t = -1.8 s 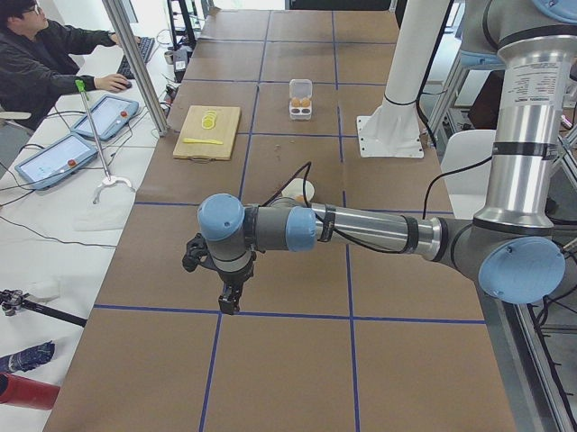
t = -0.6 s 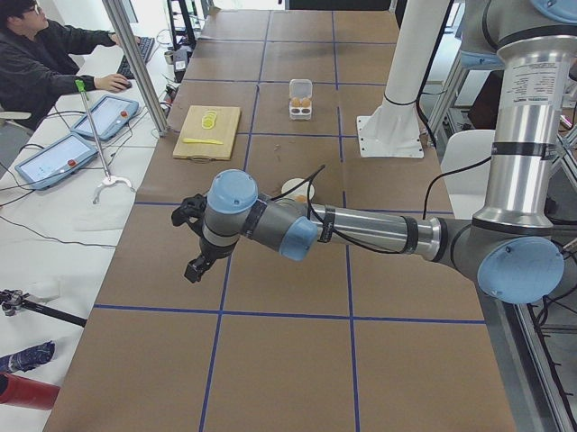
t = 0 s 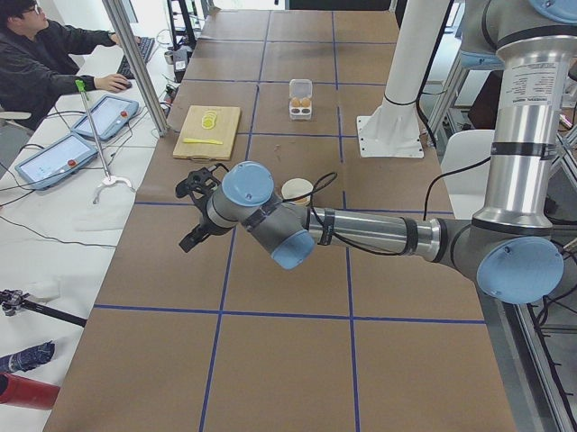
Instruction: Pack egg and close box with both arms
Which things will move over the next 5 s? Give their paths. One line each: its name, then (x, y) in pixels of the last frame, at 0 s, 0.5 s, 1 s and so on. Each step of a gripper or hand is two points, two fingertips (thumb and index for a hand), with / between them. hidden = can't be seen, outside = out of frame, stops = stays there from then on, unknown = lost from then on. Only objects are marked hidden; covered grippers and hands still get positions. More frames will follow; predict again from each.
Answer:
hand on the left: (126, 45)/(139, 41) (126, 45)/(139, 41) (126, 45)/(139, 41) (126, 45)/(139, 41) (126, 45)/(139, 41) (126, 45)/(139, 41) (126, 45)/(139, 41) (108, 39)/(117, 34) (84, 30)/(88, 25) (60, 21)/(58, 15) (52, 16)/(48, 10)
robot's left gripper: (189, 245)/(216, 224) (214, 231)/(234, 208) (247, 214)/(260, 191) (279, 195)/(285, 175) (284, 194)/(287, 177) (287, 196)/(289, 182) (293, 196)/(295, 183) (294, 199)/(297, 186) (295, 201)/(297, 188) stops

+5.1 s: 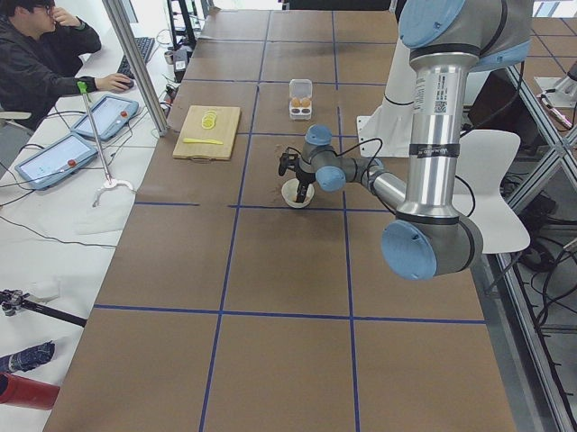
brown egg: (300, 198) (300, 198) (300, 198) (299, 196) (294, 187) (285, 175) (284, 157) (288, 136) (292, 115) (295, 103) (297, 103)
robot's left gripper: (298, 203)/(301, 190) (298, 201)/(300, 192) (298, 201)/(300, 192) (298, 200)/(299, 191) (295, 195)/(297, 186) (287, 185)/(289, 176) (279, 160)/(281, 150) (286, 132)/(287, 123) (295, 116)/(296, 106) (293, 106)/(296, 97) (294, 104)/(298, 96)

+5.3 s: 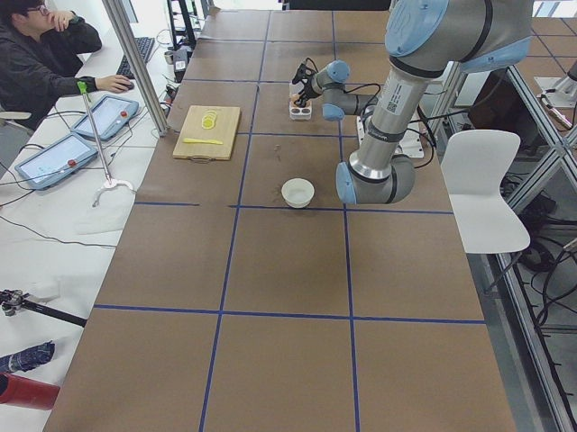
robot's left gripper: (296, 103)/(300, 95) (296, 102)/(300, 94) (298, 106)/(302, 98) (300, 107)/(304, 99) (302, 108)/(305, 100) (302, 108)/(306, 101) (301, 110)/(309, 95) (300, 105)/(308, 90) (290, 112)/(299, 97) (256, 137)/(269, 124) (225, 180)/(243, 167)

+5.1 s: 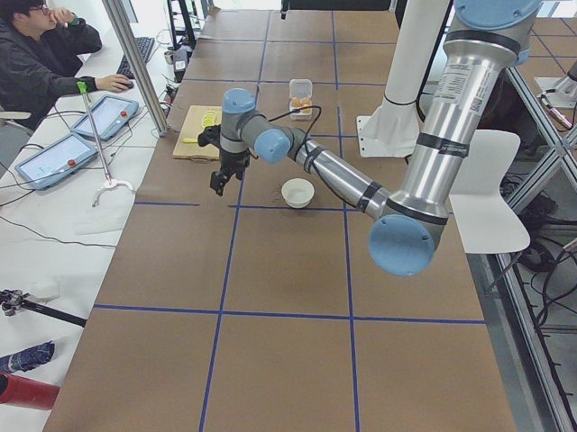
robot's left gripper: (219, 198)/(237, 183) (204, 265)/(223, 243) (209, 281)/(227, 257) (212, 289)/(229, 264) (217, 290)/(232, 264) (217, 289)/(232, 263) (215, 287)/(231, 261) stops
robot's right gripper: (285, 23)/(284, 16) (291, 48)/(292, 40) (299, 67)/(300, 59) (302, 74)/(303, 71) (306, 75)/(306, 75) (306, 76)/(306, 76) (304, 81)/(304, 81) (303, 86)/(303, 86) (303, 94)/(303, 94) (303, 96)/(303, 96) (302, 86)/(302, 86)

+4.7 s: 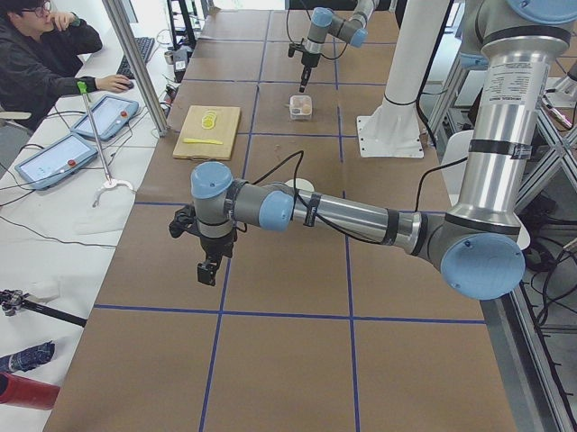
hand on the left: (52, 21)/(49, 18) (51, 20)/(47, 15) (50, 19)/(45, 13) (50, 19)/(45, 13) (50, 19)/(45, 13) (50, 19)/(45, 13) (50, 19)/(45, 13) (52, 20)/(51, 18) (55, 21)/(59, 24) (64, 25)/(72, 29) (71, 31)/(80, 36)
robot's left gripper: (212, 283)/(228, 258) (213, 285)/(229, 259) (214, 287)/(230, 261) (217, 290)/(232, 264) (220, 294)/(235, 267) (229, 303)/(243, 275) (232, 307)/(245, 279) (248, 313)/(258, 283) (255, 324)/(262, 291) stops
robot's right gripper: (303, 93)/(303, 93) (299, 81)/(299, 80) (289, 57)/(289, 52) (284, 32)/(281, 24) (287, 13)/(284, 4) (302, 12)/(299, 3) stops

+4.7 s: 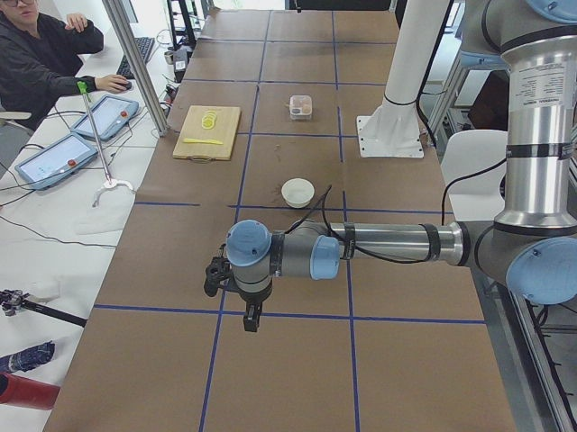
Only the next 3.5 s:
hand on the left: (67, 27)/(77, 31) (74, 34)/(82, 40) (77, 38)/(85, 45) (73, 38)/(79, 44) (67, 35)/(72, 40) (60, 28)/(62, 31) (53, 21)/(52, 22) (51, 20)/(50, 20)

